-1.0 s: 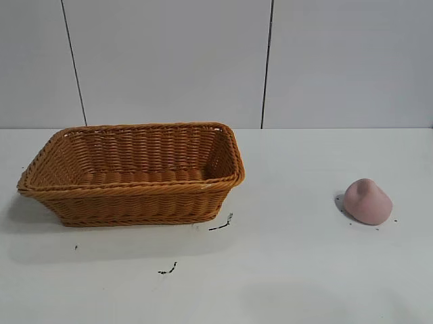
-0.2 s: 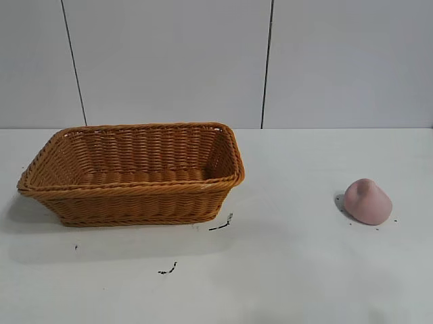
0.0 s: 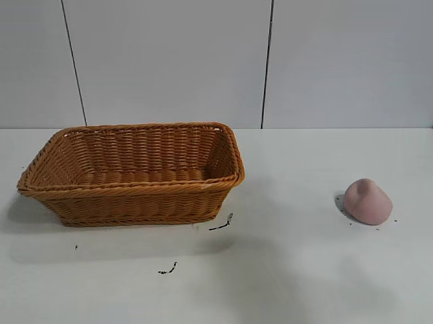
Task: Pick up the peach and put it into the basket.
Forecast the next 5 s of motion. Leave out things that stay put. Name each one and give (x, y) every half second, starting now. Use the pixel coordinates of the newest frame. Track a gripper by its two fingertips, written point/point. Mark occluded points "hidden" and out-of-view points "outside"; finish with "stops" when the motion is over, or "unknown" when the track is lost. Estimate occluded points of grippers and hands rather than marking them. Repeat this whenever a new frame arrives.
pink peach: (367, 201) (367, 201) (367, 201) (367, 201) (370, 193) (378, 139) (339, 55) (186, 95) (166, 157) (166, 178) (166, 182)
black robot gripper: outside (418, 111)/(432, 109) (361, 162)/(426, 159) (345, 203)/(405, 199) (354, 198)/(391, 195) (373, 144)/(390, 135) (334, 62)/(351, 51) (183, 102)/(196, 91) (157, 145)/(182, 133) (146, 126)/(199, 112) (231, 75)/(286, 69)

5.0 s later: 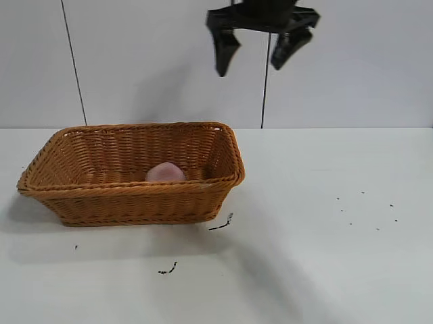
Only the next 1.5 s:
black robot gripper: (222, 76)/(277, 70) (330, 65)/(389, 64) (396, 36)/(428, 36) outside

